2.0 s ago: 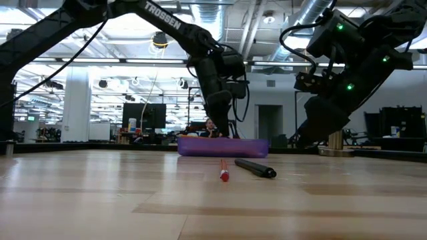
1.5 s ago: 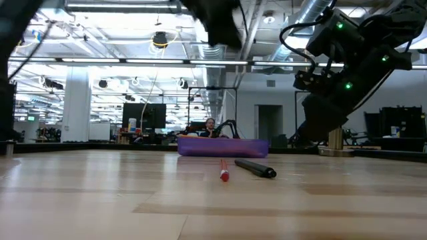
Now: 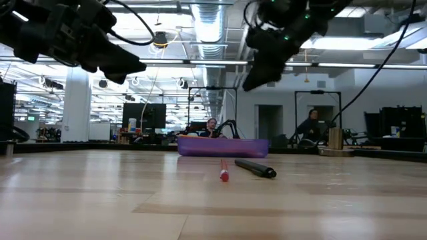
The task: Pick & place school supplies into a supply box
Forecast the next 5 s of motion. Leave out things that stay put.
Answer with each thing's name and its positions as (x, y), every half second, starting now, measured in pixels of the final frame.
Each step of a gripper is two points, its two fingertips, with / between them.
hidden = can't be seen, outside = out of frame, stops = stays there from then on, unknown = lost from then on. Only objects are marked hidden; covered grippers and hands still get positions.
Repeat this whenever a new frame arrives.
robot's left gripper: (146, 66)/(140, 61) (153, 73)/(149, 69) (154, 77)/(153, 74) (155, 73)/(154, 70) (155, 73)/(154, 70) (155, 75)/(153, 71) stops
robot's right gripper: (241, 86)/(243, 89) (230, 111)/(229, 112) (217, 116)/(215, 116) (212, 126)/(211, 125) (212, 131)/(211, 130) (213, 131)/(212, 130) (215, 133)/(214, 132) (215, 133)/(214, 133) (217, 134)/(216, 133) (218, 135)/(217, 134) (221, 136)/(220, 135)

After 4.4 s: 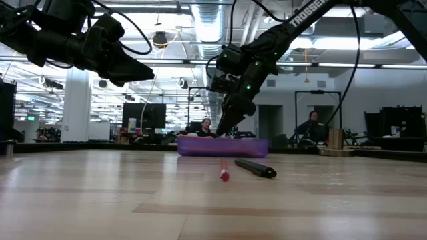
purple plastic supply box: (223, 147) (223, 147) (223, 147) (228, 148) (234, 148) stops
orange pencil: (209, 140) (209, 140) (209, 140) (212, 140) (217, 140) stops
robot's left gripper: (155, 75)/(153, 72) (155, 77)/(154, 74) (155, 77)/(154, 74) (148, 92)/(150, 92) (146, 89)/(146, 90) (137, 97)/(134, 94) (123, 97)/(116, 92) stops
robot's right gripper: (217, 135)/(216, 134) (221, 137)/(220, 135) (224, 138)/(224, 136) (253, 135)/(252, 135) (265, 115)/(265, 115) (211, 71)/(221, 81) (237, 115)/(251, 120) (246, 129)/(261, 132) (243, 127)/(257, 130) (242, 124)/(256, 127) (239, 122)/(254, 125)

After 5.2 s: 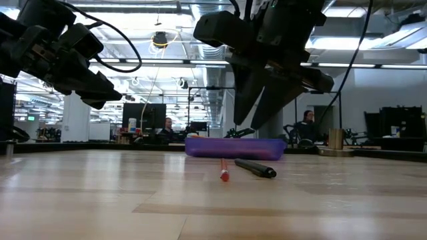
black marker: (256, 168) (256, 168) (256, 168) (257, 168) (278, 160) (275, 122) (246, 109) (251, 129) hidden hidden hidden
robot's left gripper: (121, 96)/(114, 90) (121, 96)/(114, 90) (121, 96)/(114, 90) (121, 96)/(114, 90) (121, 96)/(114, 90) (120, 97)/(113, 91) (122, 95)/(114, 89) (121, 93)/(112, 88) (133, 78)/(128, 72) (170, 80)/(174, 75) (227, 110)/(236, 106)
robot's right gripper: (240, 123)/(254, 127) (240, 124)/(255, 129) (244, 140)/(258, 143) (247, 179)/(262, 179) (267, 171)/(269, 171) (272, 112)/(273, 112) (233, 105)/(233, 105) (239, 131)/(241, 130) (246, 108)/(251, 106) (265, 66)/(274, 63) (278, 50)/(286, 48)

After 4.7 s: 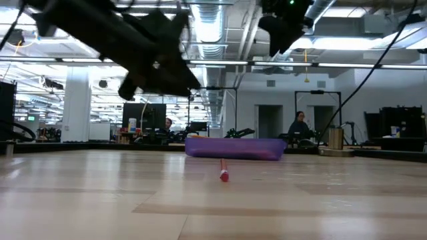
orange pencil with pink eraser: (224, 170) (224, 170) (224, 170) (224, 170) (224, 170) (224, 170) (217, 169) (209, 164) (214, 149) (223, 139) (237, 152)
robot's left gripper: (192, 92)/(199, 87) (236, 115)/(245, 112) (243, 135)/(256, 133) (222, 141)/(238, 139) (217, 147)/(233, 145) (215, 170)/(232, 169) (216, 178)/(224, 178) (219, 176)/(220, 176) (231, 144)/(231, 144) (233, 121)/(233, 121) (250, 92)/(251, 92)
robot's right gripper: (271, 57)/(280, 54) (287, 53)/(293, 50) (294, 55)/(297, 51) (294, 55)/(297, 51) (293, 55)/(297, 51) (294, 56)/(297, 52) (294, 56)/(297, 52) (295, 56)/(298, 52) (296, 55)/(298, 51) (309, 31)/(313, 27) (319, 9)/(324, 7)

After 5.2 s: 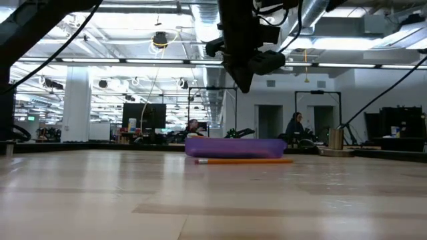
orange pencil with pink eraser: (244, 161) (244, 161) (245, 161) (246, 161) (246, 161) (246, 161) (246, 161) (246, 161) (246, 161) (245, 155) (245, 128)
robot's left gripper: (246, 92)/(246, 92) (258, 101)/(258, 101) (257, 108)/(257, 108) outside outside (252, 69)/(252, 68) (259, 119)/(262, 118) (254, 139)/(258, 139) (249, 167)/(253, 171) (249, 170)/(249, 170) (258, 141)/(258, 141)
robot's right gripper: (326, 12)/(329, 10) (341, 21)/(341, 18) (359, 19)/(357, 19) (355, 9)/(355, 13) (361, 38)/(360, 43) (367, 46)/(366, 51) stops

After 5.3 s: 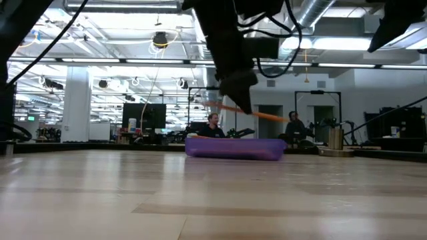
orange pencil with pink eraser: (245, 111) (229, 121) (223, 138) (223, 143) stops
robot's left gripper: (250, 114)/(250, 114) (233, 120)/(233, 120) (235, 128)/(234, 130) (252, 81)/(253, 80) (215, 23)/(216, 17) (156, 38)/(156, 31) (129, 45)/(126, 37) (115, 47)/(111, 40) (113, 57)/(109, 50) stops
robot's right gripper: (370, 48)/(369, 53) (370, 48)/(369, 52) (370, 48)/(369, 52) (366, 46)/(365, 51) (356, 17)/(352, 28) (361, 10)/(351, 26) outside/(374, 5) outside (385, 0)/(360, 23) (379, 30)/(354, 49) (376, 33)/(352, 51)

